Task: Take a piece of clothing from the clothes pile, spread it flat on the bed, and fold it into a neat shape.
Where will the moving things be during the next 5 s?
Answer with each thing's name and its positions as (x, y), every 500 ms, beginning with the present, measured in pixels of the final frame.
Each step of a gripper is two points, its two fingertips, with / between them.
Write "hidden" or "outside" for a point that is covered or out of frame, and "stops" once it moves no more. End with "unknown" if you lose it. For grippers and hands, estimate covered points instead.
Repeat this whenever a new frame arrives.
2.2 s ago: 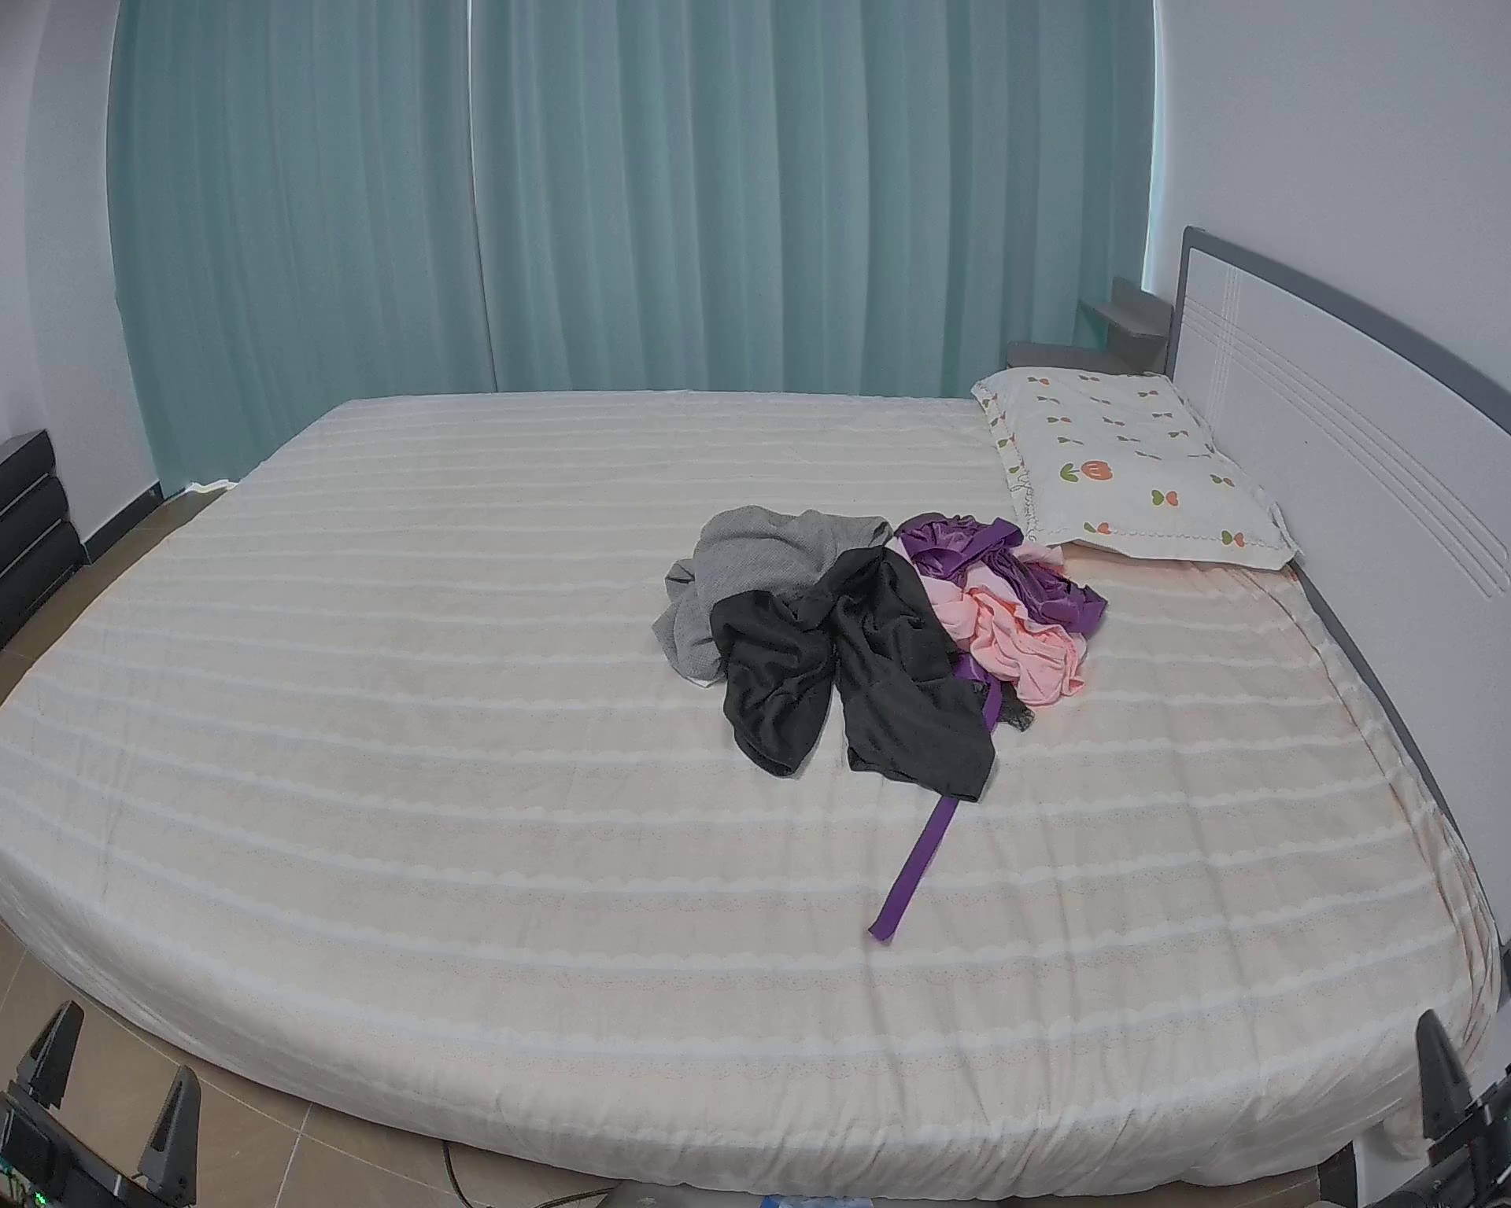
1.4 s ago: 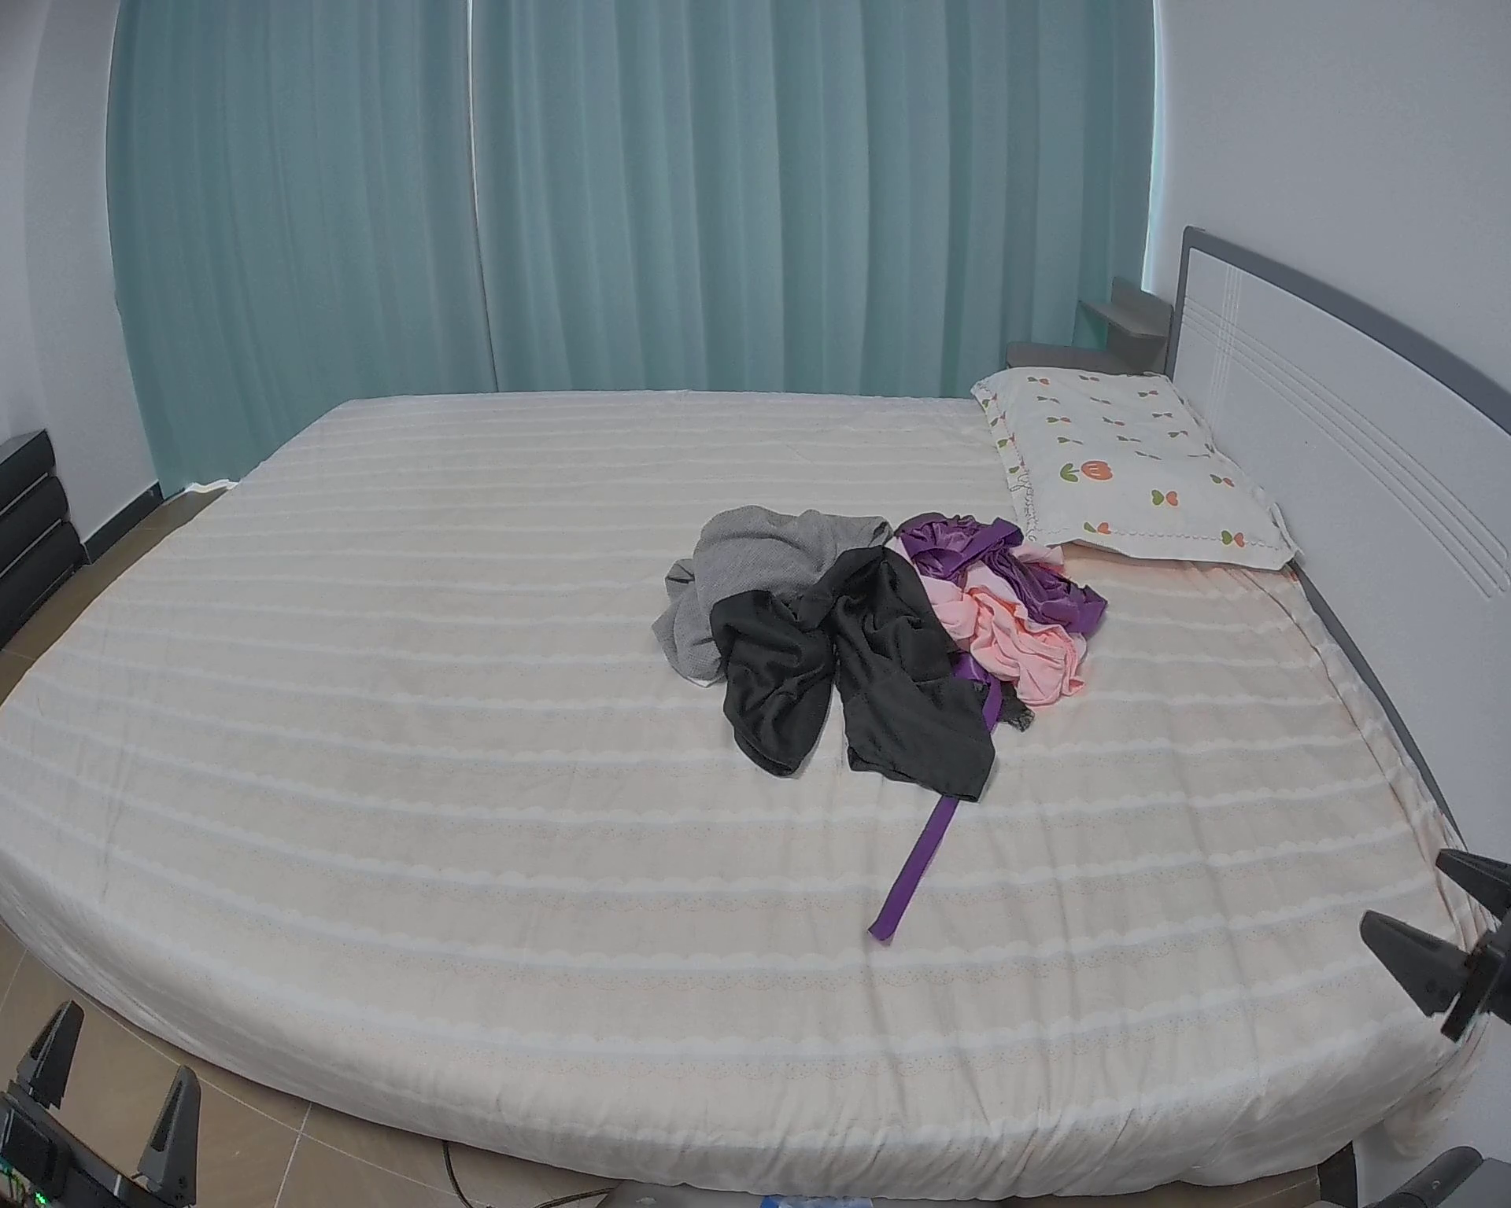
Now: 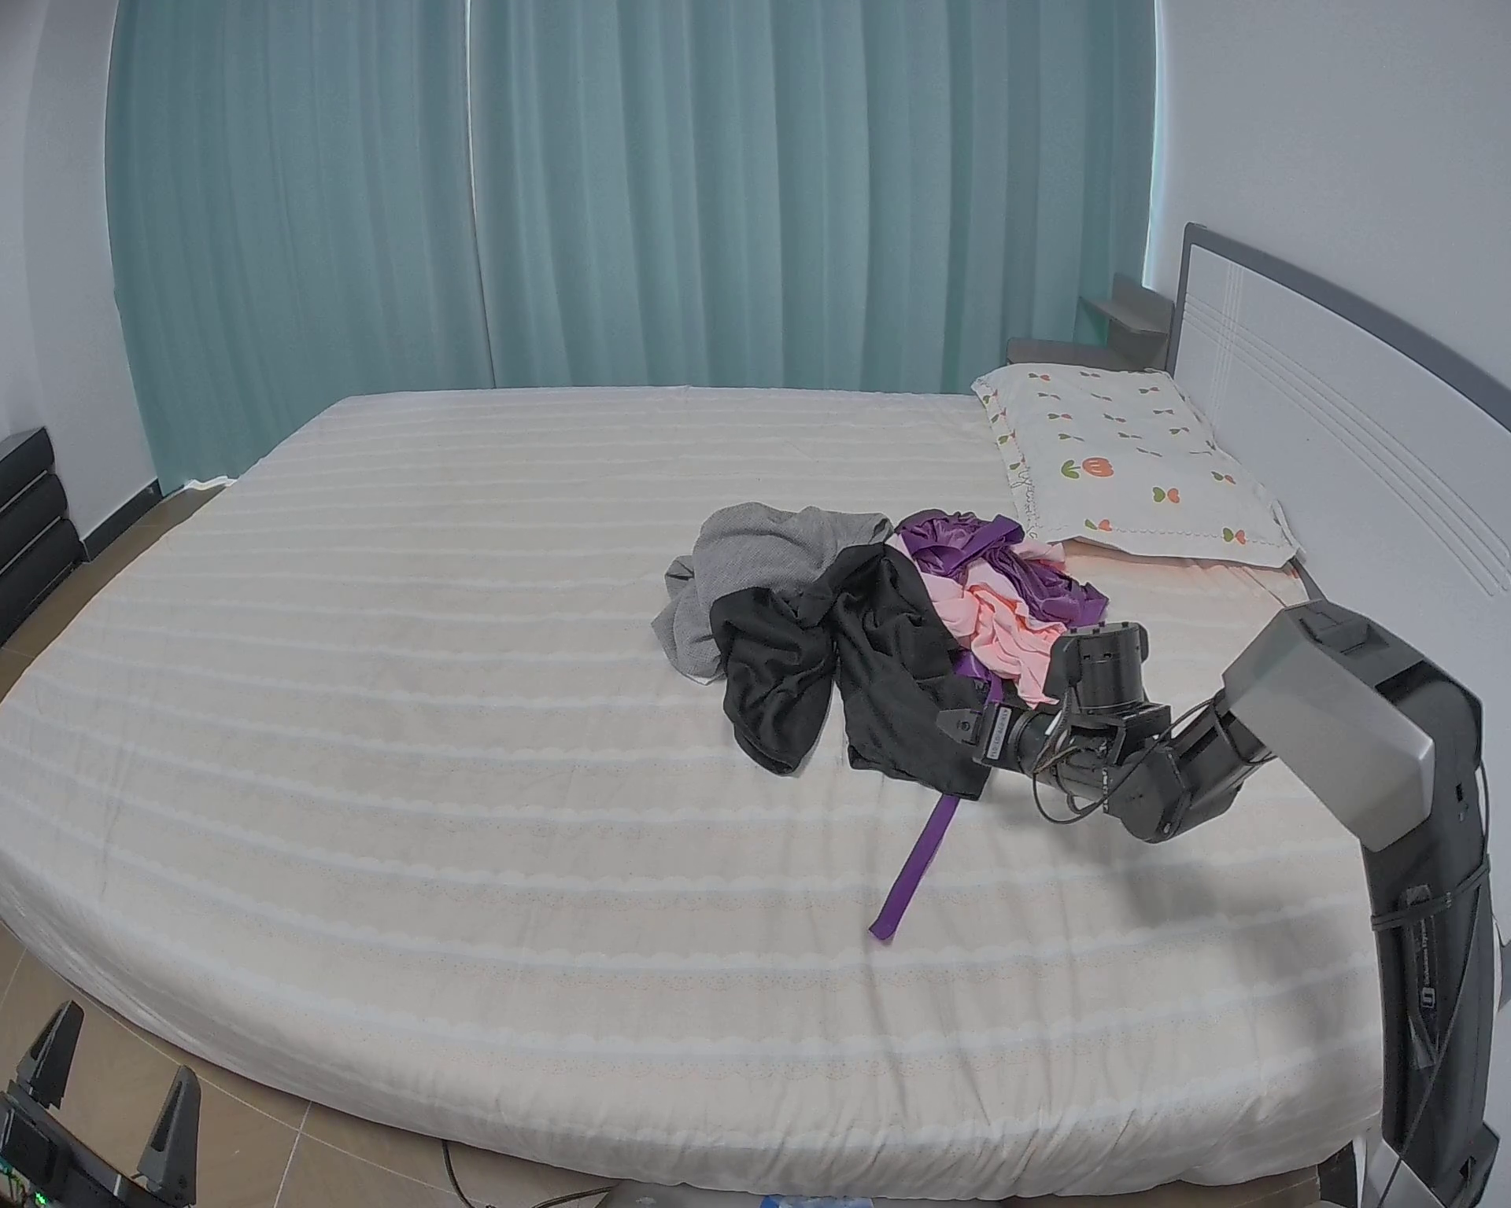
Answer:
black T-shirt: (852, 670) (852, 670) (852, 670) (855, 675) (854, 673) (866, 671) (891, 670) stops
robot's left gripper: (80, 1008)/(189, 1071) (80, 1008)/(189, 1071) (80, 1008)/(189, 1071) (80, 1008)/(189, 1071) (80, 1008)/(189, 1071) (80, 1008)/(189, 1071) (82, 1008)/(191, 1073) (53, 981)/(144, 1036) (112, 886)/(199, 933) (323, 874)/(429, 909) (550, 815)/(680, 829)
robot's right gripper: (945, 722)/(1028, 743) (908, 729)/(988, 753) (933, 750)/(954, 757) (946, 771)/(951, 773) (953, 764)/(958, 766) (949, 596)/(954, 600) (961, 465)/(965, 470) (957, 379)/(961, 385) (940, 404)/(944, 410) (943, 414)/(947, 420) (948, 397)/(952, 403)

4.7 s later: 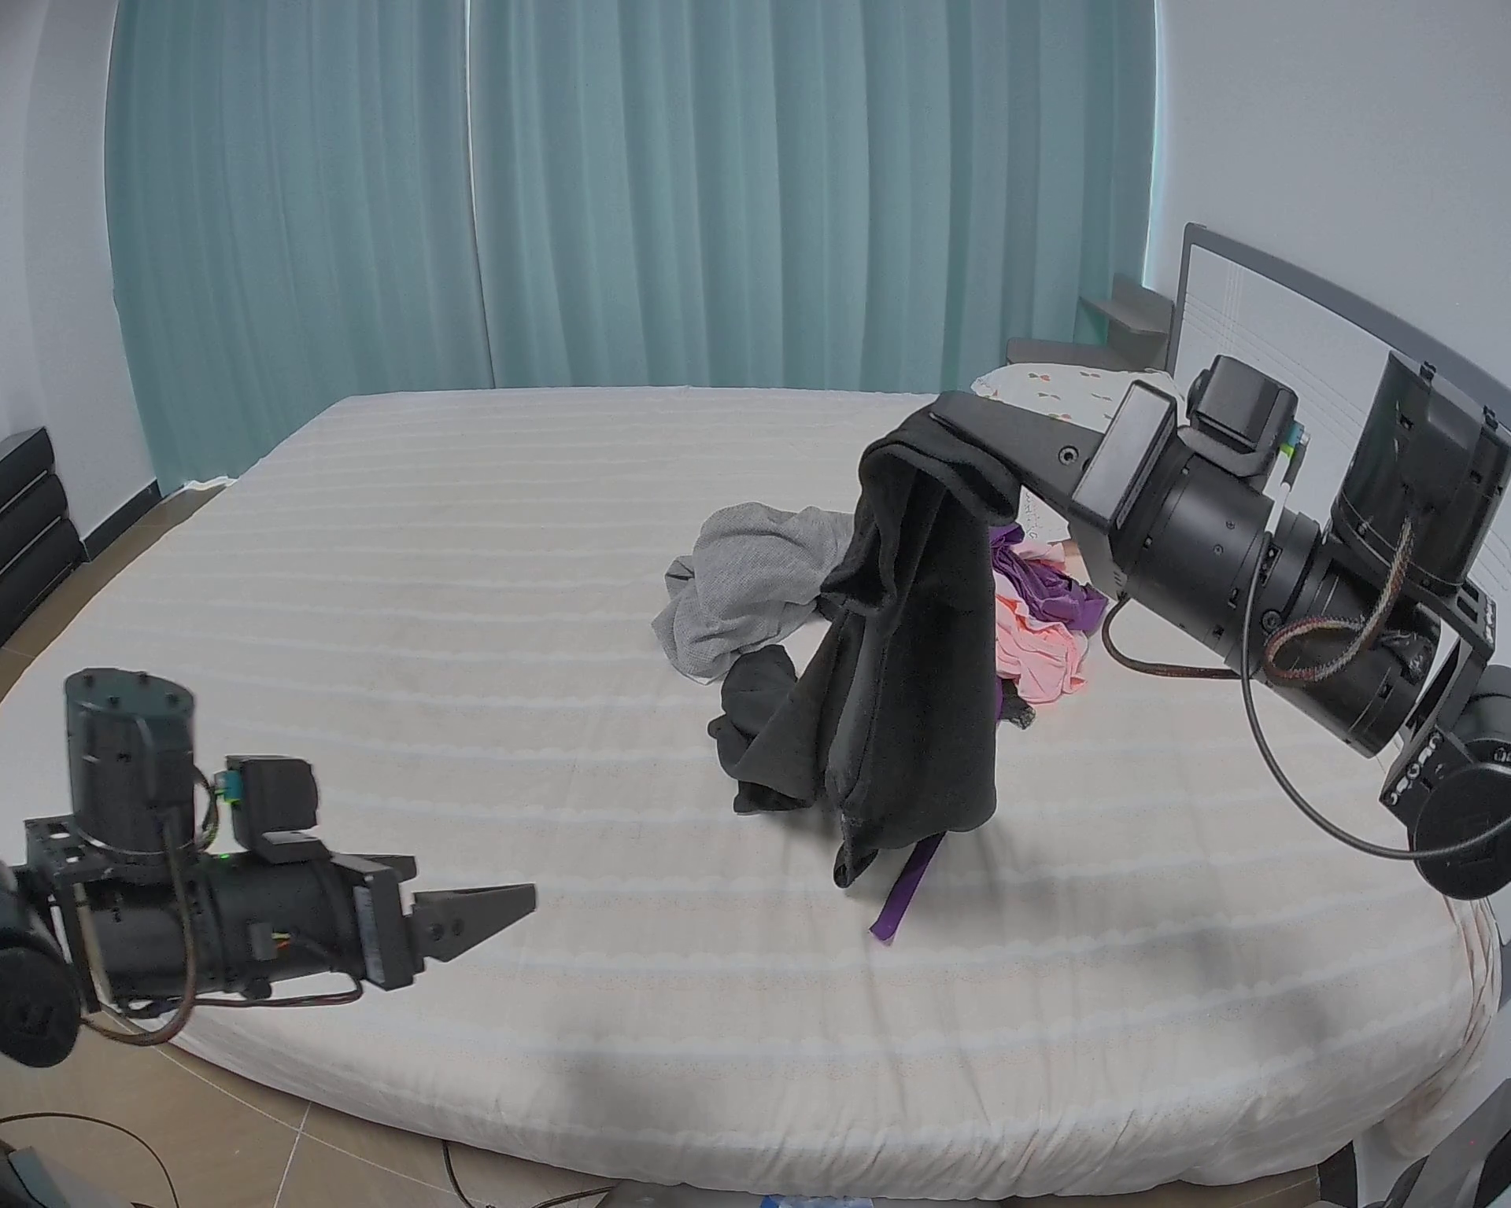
black T-shirt: (892, 665) (895, 658) (910, 639) (937, 631) (953, 661) (945, 696) (917, 750) (889, 773) (867, 768) (845, 763) (843, 767)
robot's left gripper: (410, 868)/(526, 898) (643, 793)/(772, 795) (707, 727)/(823, 708) (666, 721)/(767, 696) (674, 747)/(681, 746) (660, 722)/(667, 719) (640, 647)/(646, 642) (633, 743)/(641, 739) (627, 764)/(634, 760) (620, 751)/(627, 747) (614, 737)/(620, 732)
robot's right gripper: (944, 408)/(948, 414) (950, 393)/(954, 399) (975, 371)/(978, 378) (1086, 305)/(1088, 312) (1121, 362)/(1123, 369) (1072, 465)/(1075, 470) (1072, 497)/(1074, 502) (1036, 605)/(1038, 609) (1018, 636)/(1022, 640) stops

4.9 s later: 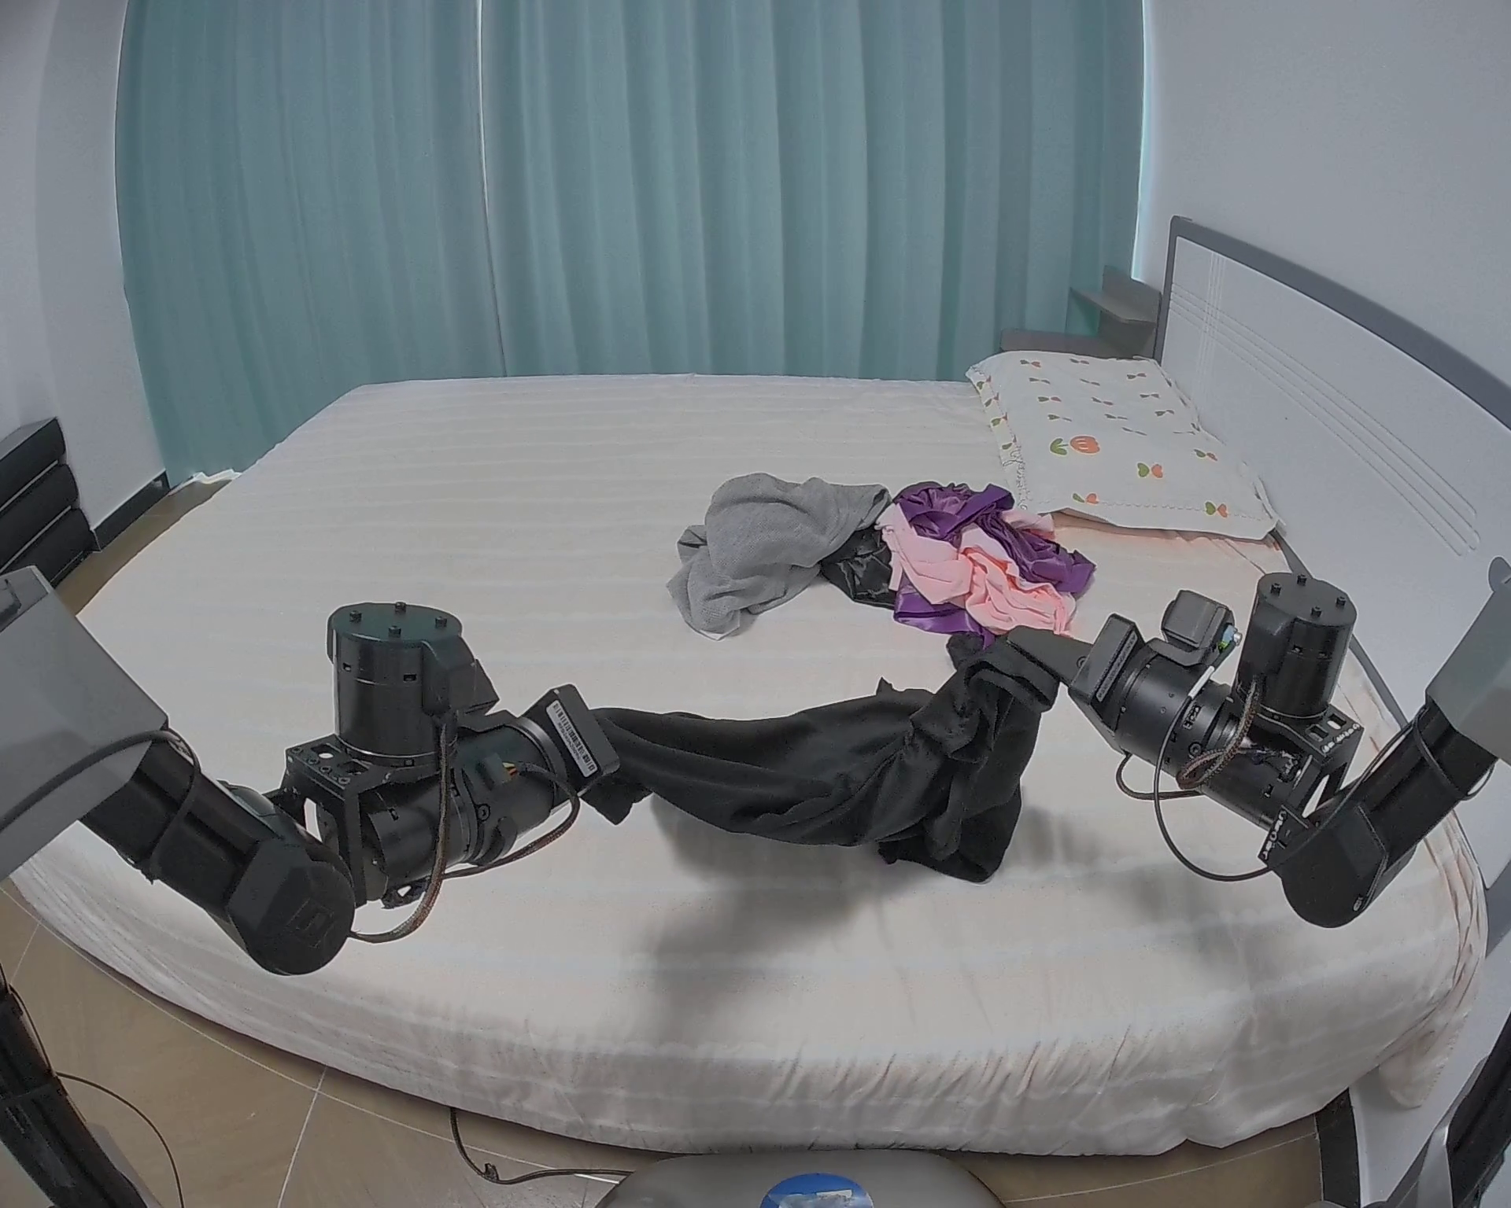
black T-shirt: (841, 764) (855, 776) (877, 778) (894, 777) (898, 779) (897, 788) (883, 779) (858, 744) (855, 714) (855, 717) (843, 788)
robot's left gripper: (616, 739)/(622, 734) (611, 732)/(617, 727) (596, 714)/(602, 709) (584, 699)/(590, 694) (580, 699)/(586, 694) (576, 697)/(582, 692) (571, 689)/(577, 684) (529, 622)/(535, 616) (503, 537)/(508, 530) (560, 508)/(566, 502) (586, 568)/(592, 563)
robot's right gripper: (1015, 639)/(1018, 642) (1021, 632)/(1024, 636) (1023, 627)/(1027, 630) (1034, 614)/(1038, 617) (1037, 612)/(1041, 615) (1026, 613)/(1030, 616) (1073, 656)/(1077, 659) (1184, 533)/(1187, 536) (1265, 353)/(1267, 358) (1138, 376)/(1141, 381) (1071, 450)/(1075, 454)

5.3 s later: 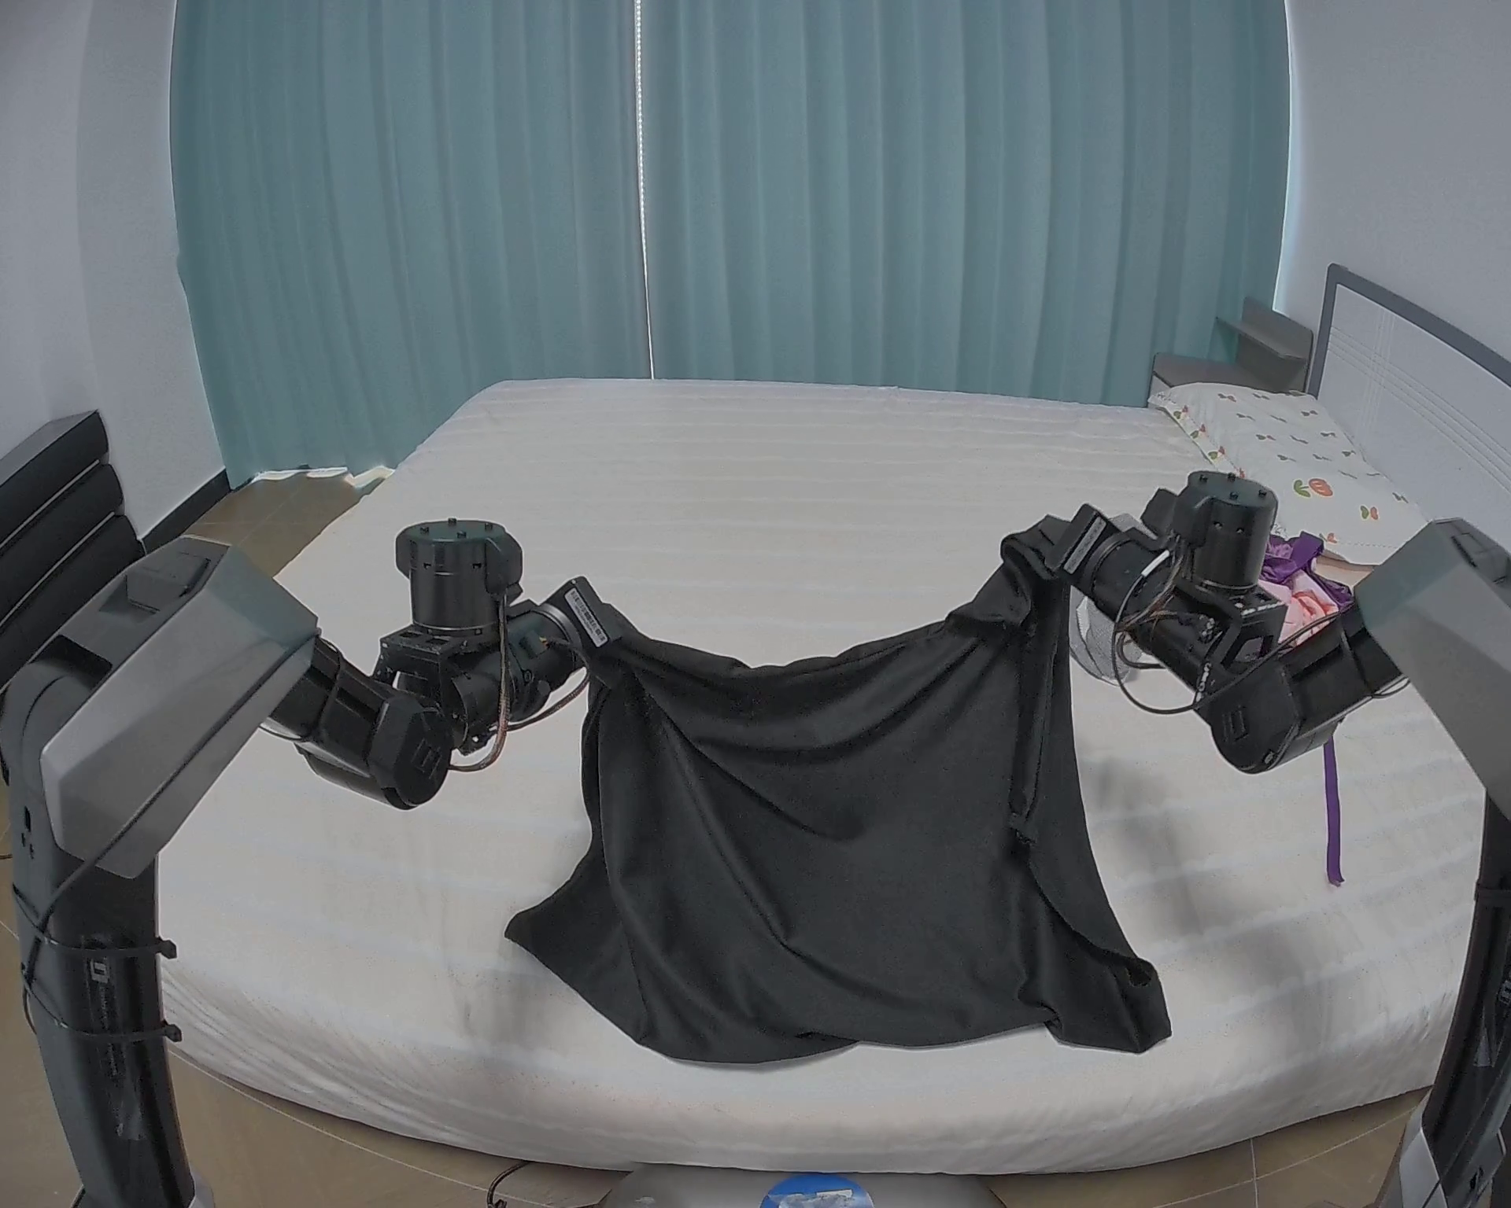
black T-shirt: (836, 838) (837, 856) (837, 874) (838, 892) (838, 892) (838, 892) (841, 890) (850, 883) stops
robot's left gripper: (603, 622)/(608, 618) (610, 711)/(638, 692) (553, 784)/(619, 720) (512, 801)/(580, 735) (498, 832)/(562, 757) (497, 843)/(551, 759) (497, 841)/(548, 757) (497, 842)/(548, 758) (498, 842)/(550, 759) (496, 855)/(548, 771) (500, 869)/(555, 785)
robot's right gripper: (1047, 531)/(1050, 534) (1012, 639)/(1038, 654) (1029, 694)/(1098, 735) (1047, 709)/(1115, 752) (983, 771)/(1062, 806) (940, 797)/(1027, 824) (1005, 803)/(1010, 804) (1119, 717)/(1123, 720) (1124, 708)/(1167, 744) (1132, 755)/(1188, 809) (1155, 819)/(1203, 876)

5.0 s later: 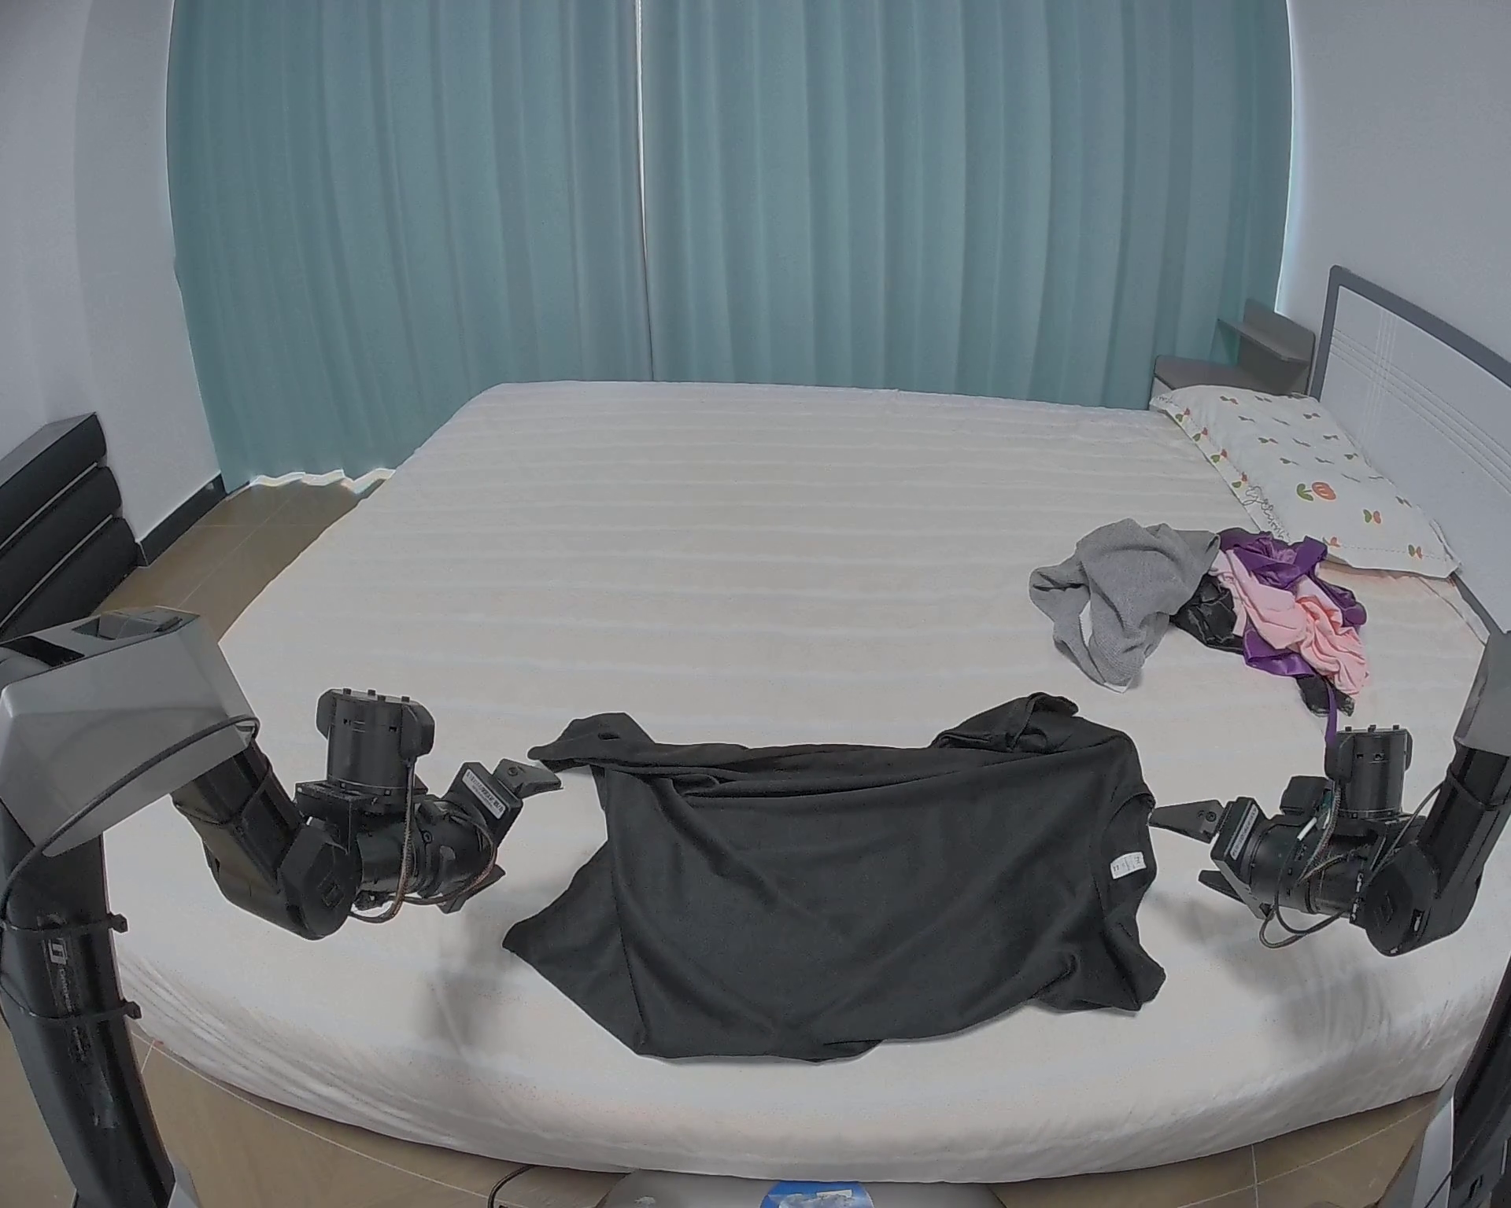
black T-shirt: (852, 878) (848, 821) (845, 812) (842, 813) (838, 815) (832, 817) (827, 814) (822, 804) stops
robot's left gripper: (500, 869)/(555, 785) (497, 885)/(562, 810) (517, 885)/(595, 825) (543, 888)/(548, 885) (467, 919)/(472, 916) (427, 923)/(432, 920) (423, 910)/(428, 907) (414, 868)/(418, 864) (425, 872)/(429, 868) stops
robot's right gripper: (1155, 819)/(1203, 876) (1159, 788)/(1212, 846) (1141, 790)/(1186, 858) (1129, 833)/(1177, 895) (1121, 852)/(1174, 906) (1091, 839)/(1152, 884) (1088, 843)/(1107, 853) (1099, 729)/(1103, 732) (1060, 707)/(1122, 746) (1085, 774)/(1146, 816) (1043, 852)/(1106, 898)

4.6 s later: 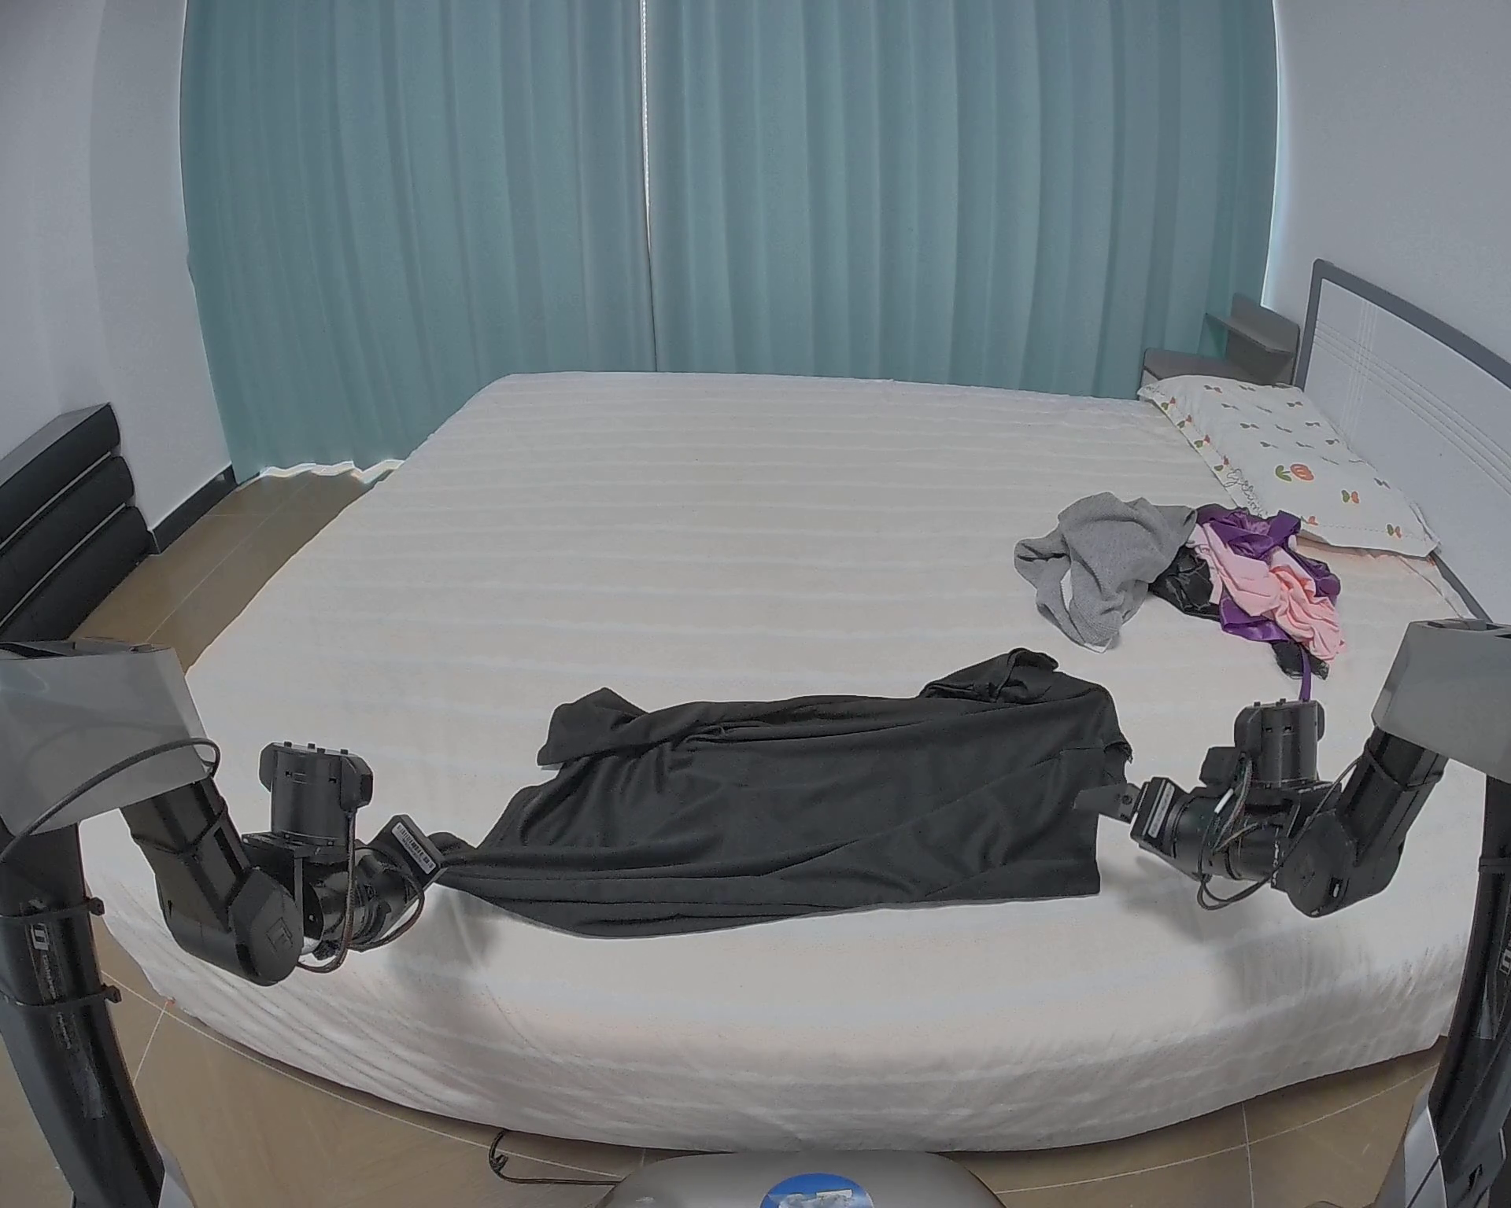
black T-shirt: (822, 800) (822, 800) (826, 806) (832, 817) (839, 828) (842, 842) (845, 859) (845, 858) (843, 854) (850, 816) (845, 800)
robot's left gripper: (425, 873)/(428, 869) (425, 875)/(428, 871) (424, 873)/(428, 869) (415, 860)/(419, 856) (421, 890)/(425, 886) (432, 919)/(437, 916) (443, 926)/(448, 923) (445, 926)/(450, 923) (450, 907)/(455, 903) (459, 868)/(463, 864) (463, 887)/(468, 883)
robot's right gripper: (1079, 803)/(1141, 844) (1040, 859)/(1104, 904) (1057, 864)/(1075, 877) (1128, 878)/(1131, 881) (1191, 921)/(1194, 924) (1193, 956)/(1201, 959) (1132, 918)/(1201, 949) (1119, 924)/(1185, 952) (1154, 886)/(1157, 889) (1144, 778)/(1147, 781) (1119, 744)/(1125, 750)

